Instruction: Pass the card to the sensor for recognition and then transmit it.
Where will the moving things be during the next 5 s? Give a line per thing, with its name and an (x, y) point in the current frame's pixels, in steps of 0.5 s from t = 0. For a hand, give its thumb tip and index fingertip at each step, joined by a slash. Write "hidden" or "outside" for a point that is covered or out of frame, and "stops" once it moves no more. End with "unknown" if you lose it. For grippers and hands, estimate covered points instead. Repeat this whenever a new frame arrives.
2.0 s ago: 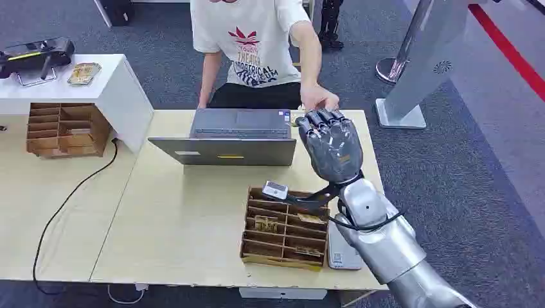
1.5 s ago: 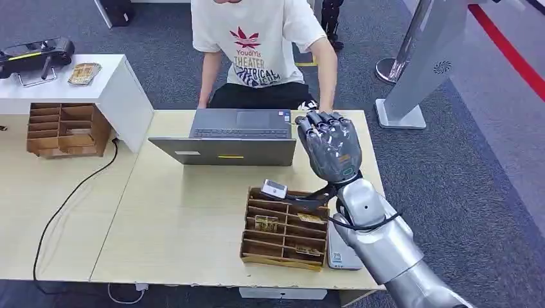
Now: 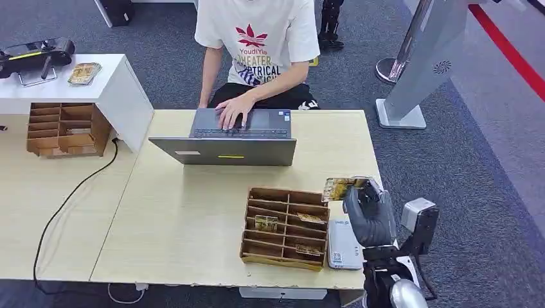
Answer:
yellow printed card: (342, 189) (358, 207) (364, 222) (363, 224) (360, 228) (354, 233) stops
robot hand: (352, 188)/(357, 182) (364, 208)/(372, 204) (368, 223)/(377, 220) (367, 225)/(376, 221) (364, 228)/(372, 222) (358, 231)/(366, 225) stops
human hand on the right: (216, 108)/(221, 127) (274, 121)/(282, 135) (303, 127)/(313, 139) (303, 130)/(314, 144) (303, 132)/(314, 147) stops

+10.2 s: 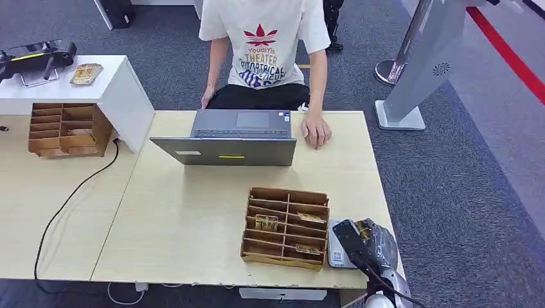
yellow printed card: (355, 233) (362, 225) (369, 216) (363, 202) (357, 188) (347, 166) (324, 109) (314, 108) (334, 142) stops
dark smartphone: hidden hidden (222, 79) (220, 85) (218, 91) (216, 96) (215, 101) (218, 99) (220, 100) (223, 105) (224, 105)
robot hand: (355, 231)/(362, 224) (364, 223)/(370, 217) (372, 215)/(378, 210) (368, 203)/(373, 197) (364, 190)/(367, 183) (355, 169)/(358, 161) (329, 111)/(336, 102) (319, 125)/(330, 85) (311, 137)/(342, 84) (295, 168)/(352, 117) (291, 203)/(321, 165)
human hand on the left: (210, 100)/(204, 108) (220, 87)/(216, 97) (230, 75)/(229, 85) (223, 81)/(227, 91) (215, 87)/(224, 96) (210, 93)/(222, 101) (210, 96)/(220, 105) (207, 96)/(218, 103) (215, 96)/(219, 104) (219, 105)/(214, 111) (222, 106)/(215, 111)
human hand on the right: (305, 135)/(314, 147) (305, 136)/(314, 147) (305, 136)/(313, 146) (300, 128)/(309, 141) (296, 120)/(305, 135) (297, 112)/(304, 129) (324, 100)/(312, 122) (308, 105)/(317, 115) (327, 144)/(338, 142) stops

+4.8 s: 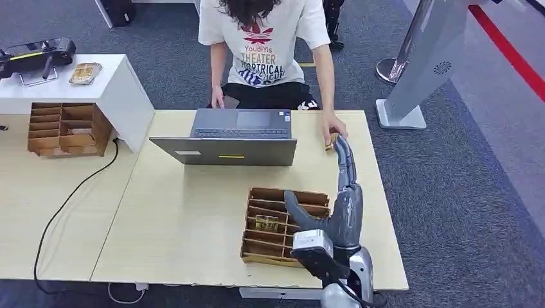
robot hand: (288, 191)/(336, 137) (296, 220)/(299, 207) (300, 230)/(300, 220) (301, 239)/(304, 212) (308, 235)/(308, 220) (311, 231)/(310, 214) (313, 227)/(317, 208) (316, 225)/(318, 209) (317, 224)/(317, 210) (320, 223)/(318, 214) (313, 228)/(325, 189)
human hand on the left: (222, 106)/(215, 111) (222, 105)/(215, 111) (223, 101)/(215, 109) (232, 103)/(216, 109) (234, 104)/(216, 109) (233, 103)/(216, 109) (232, 103)/(216, 109) (227, 101)/(216, 109) (232, 102)/(216, 109) (232, 105)/(215, 109) (223, 105)/(215, 110)

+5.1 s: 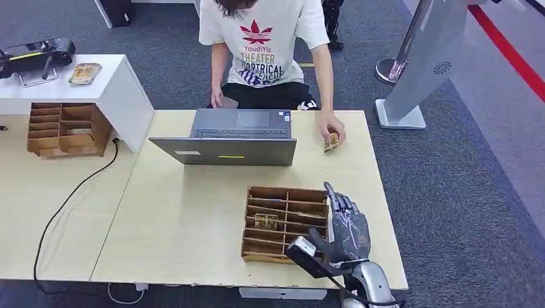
yellow printed card: (331, 141) (331, 141) (325, 144) (324, 144) (322, 145) (321, 145) (322, 145) (321, 145) (322, 140) (323, 133) (324, 127)
tan printed card: (311, 216) hidden (306, 206) stops
dark smartphone: (223, 105) (214, 105) (191, 107) hidden hidden hidden hidden hidden hidden hidden hidden
robot hand: (312, 230)/(326, 183) (324, 215)/(322, 208) (325, 215)/(322, 208) (314, 231)/(318, 206) (303, 248)/(315, 204) (291, 264)/(311, 202) (295, 266)/(309, 213) (304, 262)/(310, 223) (309, 258)/(309, 239) (308, 260)/(310, 228) (309, 258)/(310, 234)
human hand on the left: (221, 105)/(215, 111) (204, 105)/(213, 109) (182, 104)/(192, 110) (190, 106)/(194, 112) (198, 109)/(195, 114) (205, 111)/(197, 117) stops
human hand on the right: (328, 142)/(340, 143) (328, 141)/(340, 142) (321, 144)/(332, 145) (320, 143)/(329, 146) (319, 142)/(326, 147) (318, 141)/(324, 147) (314, 138)/(322, 144) (315, 145)/(324, 152) (313, 146)/(323, 148) (314, 140)/(325, 138) (315, 122)/(326, 126)

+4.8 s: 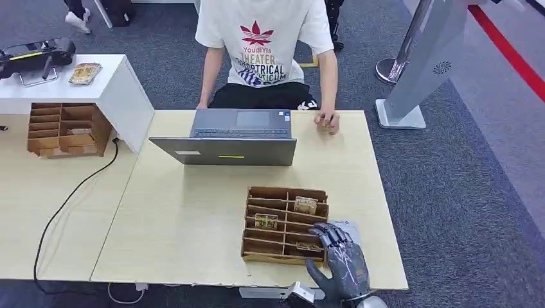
yellow printed card: (324, 123) (324, 132) (325, 143) stops
brown printed card: (309, 248) (309, 248) (305, 248) (308, 239) (311, 229) (310, 215) (306, 188) (300, 148) (299, 130) (302, 129) (305, 128)
robot hand: (308, 259)/(310, 230) (311, 256)/(311, 240) (313, 253)/(313, 244) (322, 243)/(322, 235) (330, 234)/(331, 226) (330, 219)/(332, 211) (323, 191)/(324, 182) (312, 152)/(314, 143) (311, 144)/(317, 128) (318, 159)/(329, 131) (324, 174)/(341, 133)
human hand on the right: (316, 122)/(325, 125) (313, 123)/(328, 128) (313, 144)/(330, 145) (313, 141)/(328, 144) (313, 139)/(326, 143) (315, 141)/(325, 147) (311, 130)/(321, 141) (300, 119)/(309, 131) (297, 117)/(304, 127) (300, 117)/(306, 127) (303, 118)/(308, 127)

